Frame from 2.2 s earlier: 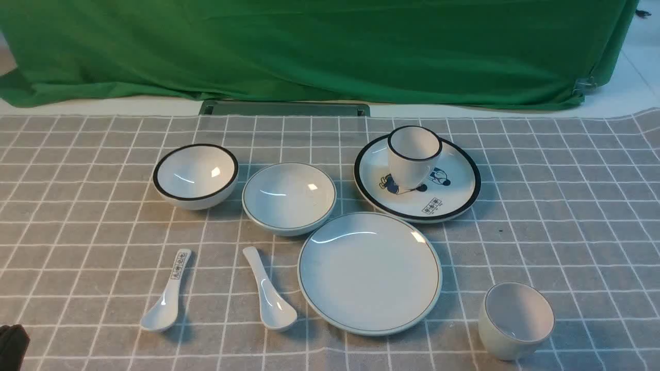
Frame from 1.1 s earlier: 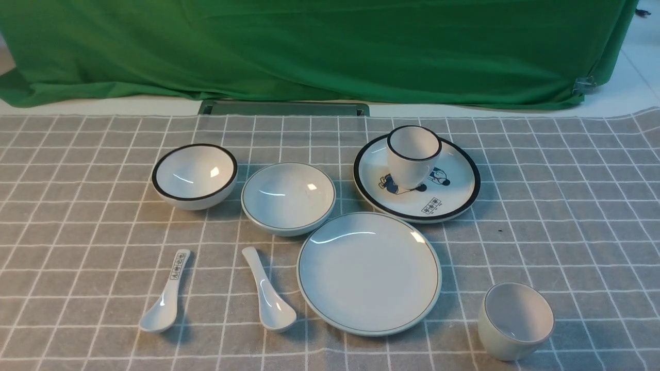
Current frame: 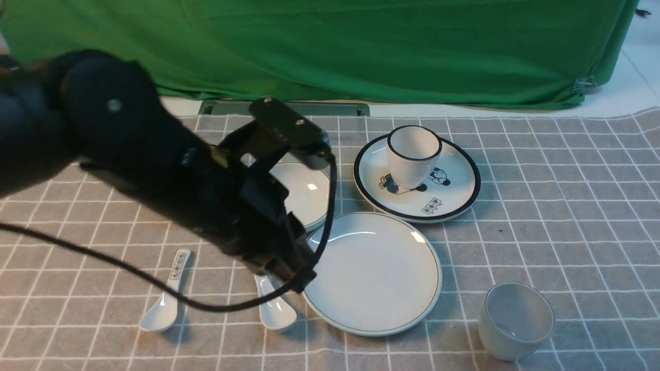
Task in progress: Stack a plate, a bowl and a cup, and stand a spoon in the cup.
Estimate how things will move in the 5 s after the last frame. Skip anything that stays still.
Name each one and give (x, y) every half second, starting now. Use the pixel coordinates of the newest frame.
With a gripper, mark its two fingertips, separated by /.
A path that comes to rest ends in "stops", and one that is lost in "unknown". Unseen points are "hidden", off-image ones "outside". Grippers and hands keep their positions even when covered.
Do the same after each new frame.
white bowl with thin rim: (289, 199) (289, 199) (289, 199) (311, 211) (340, 226) (368, 241) (369, 247) stops
plain white cup: (516, 321) (516, 321) (516, 321) (516, 321) (516, 321) (516, 321) (516, 321) (516, 321) (518, 322) (514, 306) (441, 198)
robot's left gripper: (303, 255)/(304, 256) (279, 203)/(285, 219) (285, 199)/(285, 227) (286, 224)/(285, 230) (347, 219)/(347, 221) (382, 277)/(382, 279) (377, 265)/(378, 297) (347, 222)/(349, 226) (267, 223)/(268, 224) (260, 223)/(261, 224) (248, 255)/(248, 256)
robot's right gripper: outside outside outside outside outside outside outside (526, 310)/(556, 291) (474, 329)/(500, 312) (477, 317)/(482, 313) (396, 208)/(401, 204)

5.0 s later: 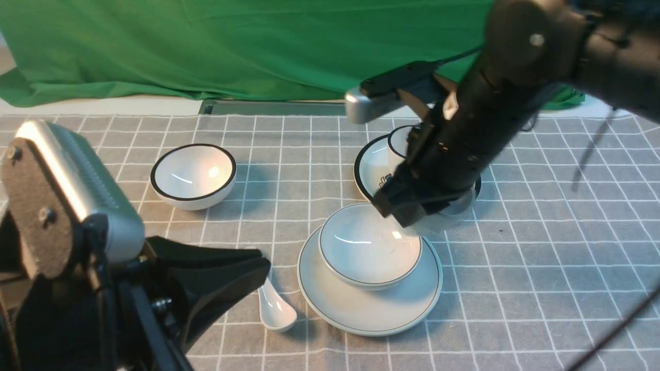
plain white cup: (441, 198) (393, 224) (383, 240) (371, 238) stops
plain white spoon: (270, 293) (270, 293) (270, 293) (270, 293) (270, 293) (270, 293) (270, 293) (264, 295) (249, 295) (255, 253) (351, 132)
robot's left gripper: (248, 255)/(248, 256) (213, 262)/(214, 264) (212, 261)/(213, 262) (211, 276)/(212, 277) (264, 287)/(265, 287) (261, 270)/(262, 271) (263, 266)/(270, 268) (239, 262)/(275, 262) (246, 270)/(255, 271) (258, 203)/(267, 205) (372, 80)/(384, 85)
robot's right gripper: (396, 208)/(401, 204) (358, 234)/(362, 230) (349, 252)/(355, 248) (338, 239)/(364, 220) (475, 150)/(483, 143) outside outside outside stops

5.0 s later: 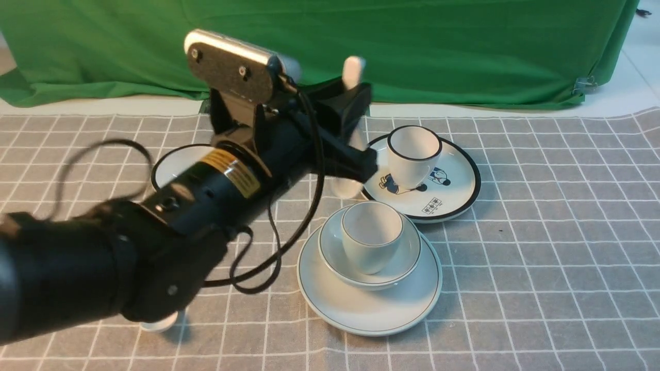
plain white spoon: (351, 132) (368, 165) (382, 195) (383, 208) stops
robot's left gripper: (372, 80)/(384, 85) (406, 130)/(415, 135) (403, 165)/(412, 171) (384, 151)/(420, 171) (255, 160)/(257, 162) (163, 308)/(164, 309) (176, 362)/(176, 363) (176, 362)/(177, 363) (176, 362)/(177, 363) (176, 362)/(177, 363) (158, 338)/(159, 339)

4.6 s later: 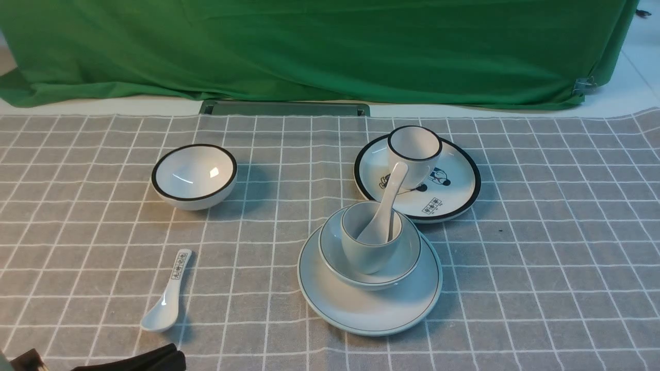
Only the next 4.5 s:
robot's left gripper: (176, 362)/(177, 363) (131, 315)/(132, 316) outside outside stops

